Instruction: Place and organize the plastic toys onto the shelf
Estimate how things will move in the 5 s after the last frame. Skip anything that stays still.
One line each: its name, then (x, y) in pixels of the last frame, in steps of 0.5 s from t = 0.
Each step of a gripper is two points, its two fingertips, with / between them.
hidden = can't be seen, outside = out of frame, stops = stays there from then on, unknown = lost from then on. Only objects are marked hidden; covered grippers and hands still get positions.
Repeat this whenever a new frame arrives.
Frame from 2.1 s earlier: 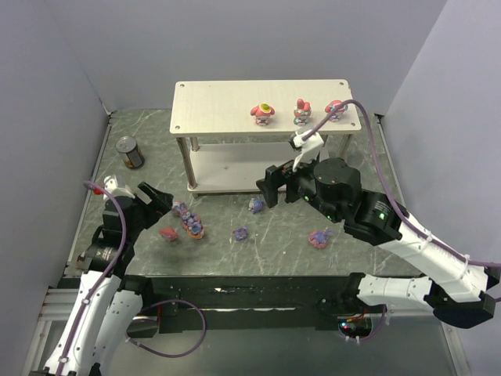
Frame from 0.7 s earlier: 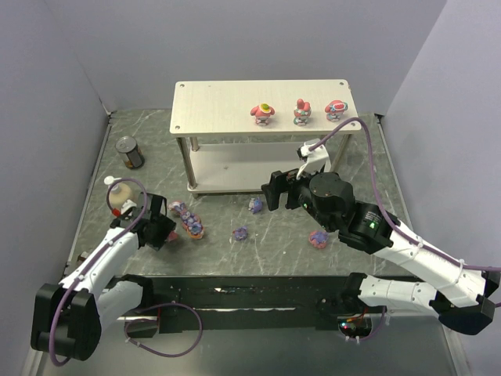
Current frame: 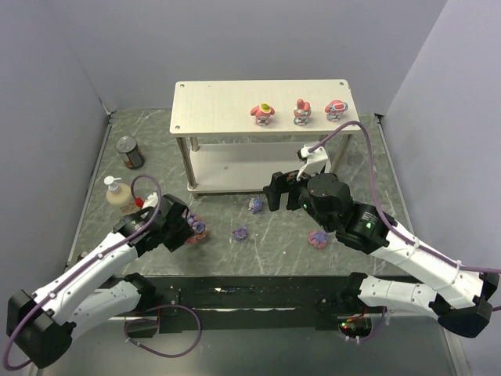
pink hooded bunny toy: (189, 237) (219, 243) (250, 247) (263, 251) (264, 252) (264, 252) (264, 252) (263, 250) hidden hidden hidden
robot's left gripper: (184, 241)/(193, 233) (205, 244)/(216, 239) (245, 245)/(257, 245) (258, 251)/(269, 252) (257, 251)/(269, 253) (253, 249)/(275, 253) (254, 242)/(279, 247) (177, 207)/(200, 200) (172, 212)/(198, 206) stops
robot's right gripper: (265, 187)/(293, 179) (263, 188)/(291, 180) (280, 189)/(309, 186) (311, 186)/(341, 190) (312, 186)/(342, 191) (311, 187)/(341, 191) (304, 188)/(332, 190) (269, 226)/(269, 226) (245, 257)/(245, 257) (255, 264)/(255, 264) (266, 261)/(266, 261)

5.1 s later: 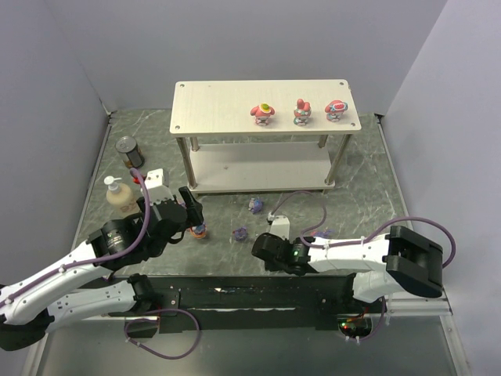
robot's right gripper: (269, 261)/(269, 261) (274, 252)/(274, 252) (266, 255)/(272, 255) (252, 258)/(273, 258) (262, 254)/(280, 256) (270, 245)/(286, 248) (262, 258)/(285, 258) (259, 254)/(284, 255) (253, 245)/(278, 246) (252, 241)/(273, 242) (254, 241)/(272, 242)

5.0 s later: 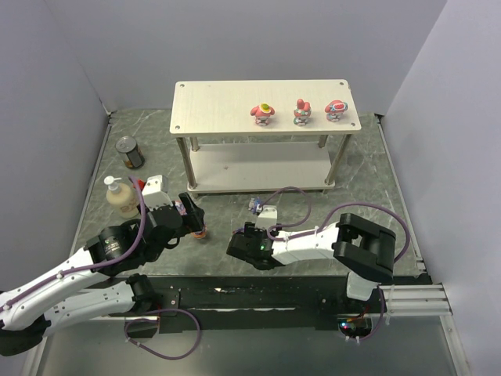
robot's left gripper: (175, 216)/(202, 210) (175, 216)/(202, 210) (169, 218)/(196, 212) (163, 221)/(190, 214) stops
robot's right gripper: (254, 241)/(272, 242) (262, 241)/(280, 240) (251, 211)/(272, 207) (237, 166)/(260, 159) (231, 143)/(253, 136) (224, 137)/(245, 129) (222, 131)/(243, 124) (219, 127)/(241, 121) (220, 123)/(241, 118) stops

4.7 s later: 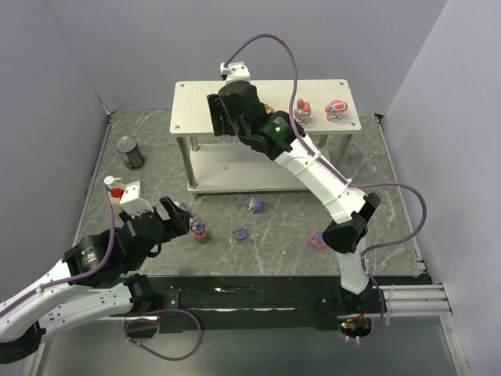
purple toy on pink donut: (191, 220) (191, 220) (191, 220) (191, 220) (191, 220) (191, 220) (191, 220) (191, 220) (190, 218) (192, 214) (199, 212)
robot's left gripper: (162, 221)/(188, 213) (162, 221)/(188, 213) (161, 221)/(187, 213) (161, 221)/(187, 213) (161, 221)/(187, 213) (159, 221)/(186, 212) (164, 224)/(190, 215) (160, 218)/(179, 202) (164, 223)/(174, 212) (167, 231)/(178, 221) (174, 223)/(186, 212)
robot's right gripper: (218, 121)/(241, 115) (215, 120)/(241, 114) (213, 119)/(240, 113) (215, 119)/(242, 113) (215, 114)/(243, 107) (215, 133)/(244, 123) (240, 171)/(267, 159) (245, 217)/(267, 206) (241, 228)/(262, 217) stops

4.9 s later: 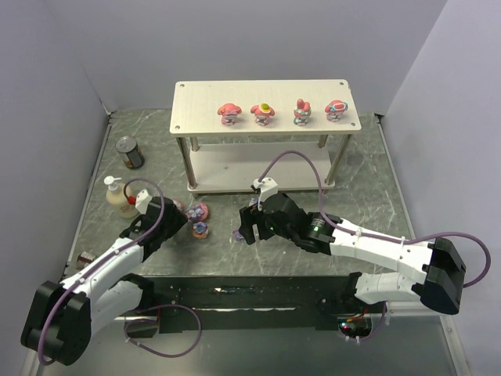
pink and white toy: (176, 206) hidden (177, 208) (177, 208) (178, 208) hidden hidden hidden hidden (165, 179) (163, 144)
robot's left gripper: (173, 226)/(184, 215) (169, 212)/(184, 199) (159, 218)/(178, 201) (163, 214)/(180, 197) (162, 207)/(179, 192) (163, 213)/(182, 200) (167, 210)/(182, 200) (168, 211)/(178, 203) (168, 202)/(178, 194) (159, 182)/(170, 172) (156, 145)/(167, 134)

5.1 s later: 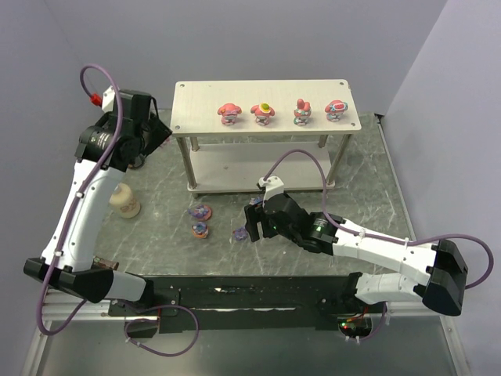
pink and white toy: (163, 137) (171, 125) (182, 118) (187, 116) (189, 115) (190, 114) (190, 113) (189, 111) (187, 109) stops
robot's left gripper: (155, 142)/(167, 131) (161, 130)/(173, 120) (178, 114)/(192, 105) (180, 116)/(194, 110) (182, 116)/(196, 111) (182, 115)/(199, 110) (180, 114)/(201, 107) (170, 119)/(191, 112) (182, 117)/(183, 117) (192, 113)/(192, 113) (198, 113)/(198, 113)

